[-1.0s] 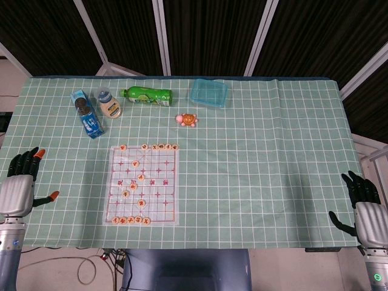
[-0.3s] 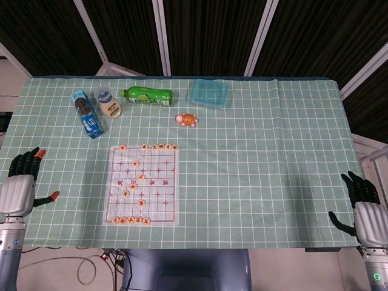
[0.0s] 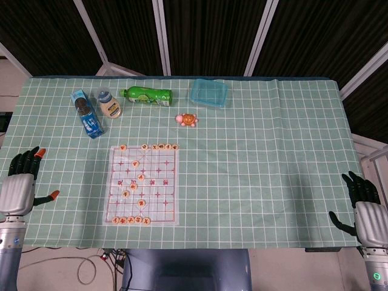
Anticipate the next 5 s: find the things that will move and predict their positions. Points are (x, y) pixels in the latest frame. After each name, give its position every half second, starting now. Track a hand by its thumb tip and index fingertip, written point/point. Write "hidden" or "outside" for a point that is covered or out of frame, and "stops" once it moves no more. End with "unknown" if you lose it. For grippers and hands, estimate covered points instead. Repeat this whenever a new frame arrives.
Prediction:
round wooden Chinese chess piece: (123, 147) (123, 147) (123, 147) (123, 147) (123, 147) (123, 147) (123, 147) (123, 145) (127, 139) (141, 135) (151, 140)
left hand: (58, 191)/(44, 149) (70, 175)/(62, 135) (89, 158)/(89, 138) (103, 152)/(103, 135) (113, 150)/(113, 137) (119, 151)/(119, 140) (121, 151)/(121, 141) (122, 149)/(123, 140) (126, 143)/(128, 134) (139, 140)/(141, 131) (150, 144)/(152, 135)

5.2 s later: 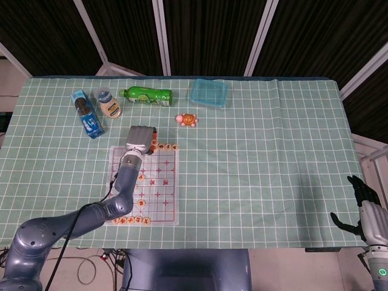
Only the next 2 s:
left hand: (153, 147)/(155, 138) (153, 149)/(155, 141) (154, 150)/(156, 141) (152, 150)/(153, 129) (149, 149)/(150, 114)

